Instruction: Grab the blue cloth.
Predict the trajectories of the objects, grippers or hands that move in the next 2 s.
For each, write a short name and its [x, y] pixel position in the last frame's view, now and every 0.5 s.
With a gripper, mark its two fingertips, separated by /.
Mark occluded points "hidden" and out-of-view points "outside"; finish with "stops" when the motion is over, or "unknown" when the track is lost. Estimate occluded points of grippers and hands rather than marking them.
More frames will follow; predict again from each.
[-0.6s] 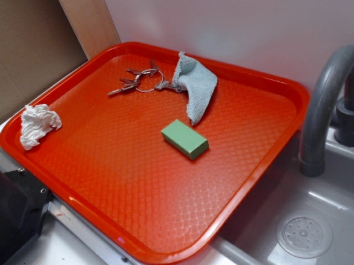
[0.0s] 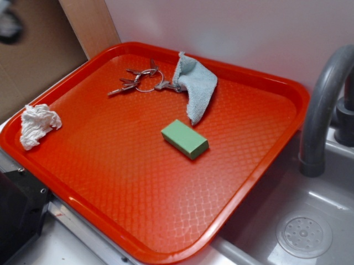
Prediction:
light blue cloth: [196, 85] [196, 85] [196, 85] [200, 82] [205, 79]
robot's right gripper: [1, 26]/[24, 31] [83, 48]/[110, 28] [122, 59]/[153, 43] [122, 58]/[154, 43] [194, 94]/[229, 86]

